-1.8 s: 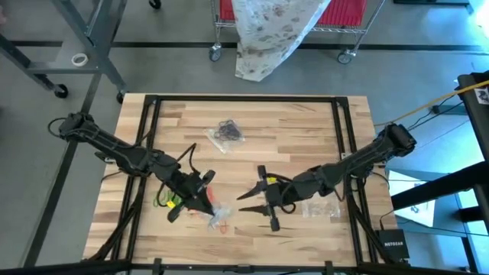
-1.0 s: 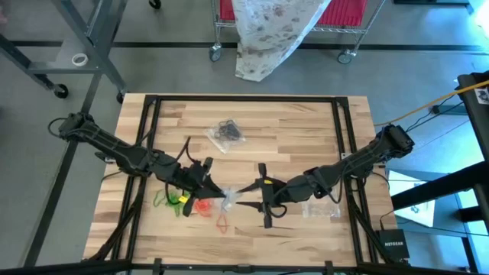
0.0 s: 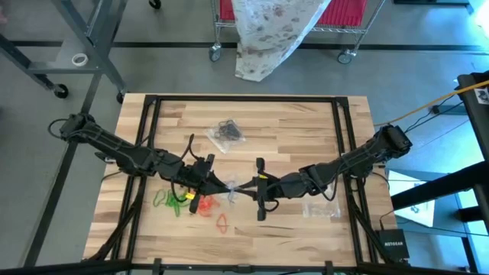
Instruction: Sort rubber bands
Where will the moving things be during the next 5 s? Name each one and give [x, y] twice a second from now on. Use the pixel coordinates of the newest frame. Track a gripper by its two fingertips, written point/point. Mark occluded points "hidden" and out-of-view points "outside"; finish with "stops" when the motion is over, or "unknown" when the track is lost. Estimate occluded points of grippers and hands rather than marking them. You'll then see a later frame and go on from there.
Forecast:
clear plastic zip bag: [231, 190] [227, 182] [220, 180] [223, 172] stops
robot's left gripper: [230, 190]/[230, 190] [220, 189]/[220, 189] [207, 185]/[207, 185] [207, 170]/[207, 171] [219, 177]/[218, 184] [220, 174]/[220, 179] [217, 163]/[218, 167] [218, 168]/[218, 172] [225, 175]/[225, 179] [232, 163]/[233, 167] [223, 162]/[223, 166]
robot's right gripper: [233, 189]/[233, 189] [235, 187]/[235, 187] [236, 185]/[236, 185] [237, 177]/[237, 177] [232, 174]/[232, 174] [230, 179]/[230, 179] [230, 180]/[230, 180] [231, 180]/[231, 180] [231, 180]/[231, 180] [230, 186]/[230, 186] [231, 184]/[231, 184]

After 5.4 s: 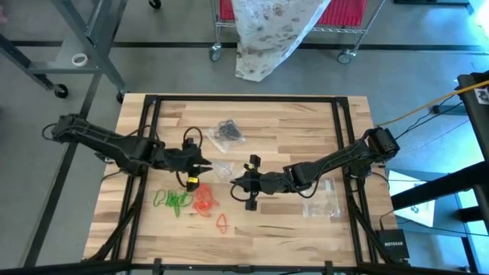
clear plastic zip bag: [222, 170] [222, 170] [223, 171] [223, 170] [223, 161] [221, 163] [220, 171] [222, 172] [225, 175] [212, 181] [217, 173]
robot's left gripper: [211, 164]/[212, 169] [212, 160]/[214, 170] [226, 164]/[226, 174] [224, 158]/[224, 158] [218, 154]/[218, 154] [216, 156]/[216, 157] [215, 164]/[215, 164] [215, 165]/[215, 165] [217, 165]/[217, 165] [210, 172]/[210, 172] [212, 156]/[212, 156]
robot's right gripper: [231, 181]/[231, 181] [231, 181]/[231, 181] [231, 182]/[231, 182] [231, 181]/[231, 181] [232, 170]/[233, 169] [236, 164]/[237, 154] [239, 177]/[238, 166] [237, 166]/[237, 161] [238, 168]/[238, 168] [251, 162]/[251, 162] [262, 157]/[264, 153]

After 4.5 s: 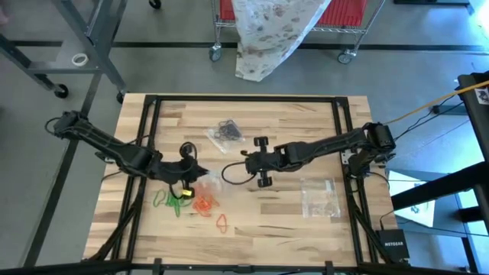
clear plastic zip bag: [212, 181] [217, 173] [221, 166] [225, 161] [228, 156] [231, 152] [230, 155] [226, 167] [223, 178] [224, 181] [221, 185]
robot's left gripper: [210, 172]/[210, 172] [212, 156]/[212, 156] [220, 165]/[221, 173] [224, 164]/[225, 167] [229, 165]/[229, 165] [230, 167]/[230, 167] [231, 168]/[231, 168] [227, 168]/[227, 168] [219, 166]/[221, 170] [210, 170]/[212, 179] [205, 185]/[206, 193]
robot's right gripper: [251, 162]/[251, 162] [262, 157]/[264, 153] [241, 180]/[243, 170] [227, 185]/[229, 179] [227, 167]/[227, 166] [227, 169]/[231, 157] [228, 168]/[235, 151] [225, 197]/[228, 179] [227, 200]/[230, 184] [232, 202]/[234, 184] [234, 233]/[228, 215]

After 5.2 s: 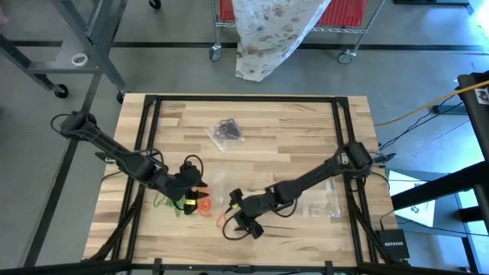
robot's right gripper: [235, 230]/[226, 214] [228, 233]/[221, 219] [226, 224]/[223, 219] [223, 220]/[223, 220] [225, 209]/[225, 209] [223, 201]/[223, 201] [223, 220]/[223, 219] [228, 223]/[228, 213] [228, 220]/[228, 220] [230, 208]/[230, 208] [221, 196]/[221, 196]

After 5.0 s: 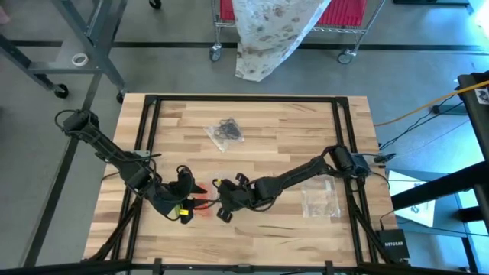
robot's left gripper: [207, 193]/[208, 201] [204, 198]/[205, 206] [195, 207]/[195, 215] [196, 205]/[196, 214] [196, 200]/[196, 208] [196, 182]/[199, 189] [200, 177]/[203, 184] [203, 165]/[206, 171] [193, 194]/[195, 202] [198, 205]/[198, 213] [201, 198]/[202, 206]
robot's right gripper: [221, 196]/[221, 196] [221, 198]/[225, 190] [228, 211]/[230, 200] [219, 212]/[221, 201] [232, 209]/[233, 199] [233, 190]/[234, 180] [228, 179]/[229, 170] [234, 184]/[235, 175] [237, 185]/[240, 176] [242, 183]/[246, 175] [242, 189]/[247, 181]

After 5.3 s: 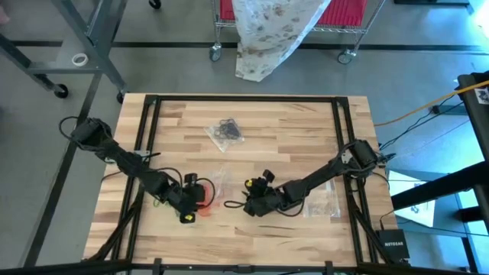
bunch of orange rubber bands: [201, 199] [202, 199] [206, 202] [209, 205] [211, 202] [213, 199] stops
robot's left gripper: [204, 197]/[204, 205] [205, 199]/[205, 204] [203, 212]/[203, 212] [219, 211]/[219, 211] [227, 199]/[227, 200] [224, 194]/[224, 195] [219, 190]/[219, 191] [220, 192]/[220, 192] stops
robot's right gripper: [243, 191]/[247, 183] [243, 187]/[248, 179] [243, 185]/[248, 177] [242, 185]/[247, 177] [243, 187]/[247, 179] [243, 187]/[247, 179] [242, 187]/[247, 179] [238, 190]/[243, 183] [228, 178]/[233, 171] [228, 176]/[232, 171] [229, 175]/[229, 174]

